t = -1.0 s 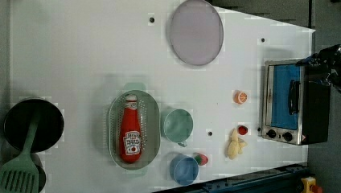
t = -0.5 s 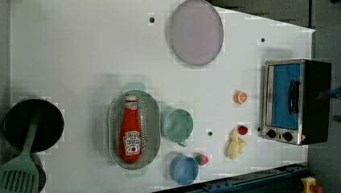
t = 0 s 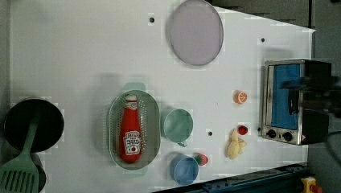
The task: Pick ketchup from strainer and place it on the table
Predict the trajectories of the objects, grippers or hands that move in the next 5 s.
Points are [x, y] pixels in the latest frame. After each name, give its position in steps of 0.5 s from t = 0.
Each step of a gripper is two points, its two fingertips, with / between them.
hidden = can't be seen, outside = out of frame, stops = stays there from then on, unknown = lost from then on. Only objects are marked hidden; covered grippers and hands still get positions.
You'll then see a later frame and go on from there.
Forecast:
red ketchup bottle: [131, 131] [131, 131] [131, 131] [131, 131] [131, 131] [131, 132] [131, 138] [152, 130] [180, 118] [218, 99] [265, 79]
black robot gripper: [282, 85]/[296, 102] [183, 117]/[202, 121] [136, 147]/[155, 152] [126, 143]/[146, 146] [120, 138]/[141, 140] [116, 135]/[138, 137] [119, 138]/[140, 140] [140, 129]/[161, 130] [167, 115]/[188, 116] [207, 93]/[228, 99] [259, 70]/[279, 83]

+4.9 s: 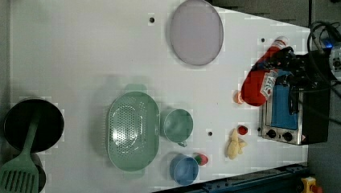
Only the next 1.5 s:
red ketchup bottle: [263, 75] [271, 89] [255, 91] [232, 103]
black robot gripper: [257, 66]/[277, 81] [264, 81]/[283, 92] [249, 85]/[265, 97] [228, 96]/[241, 107]

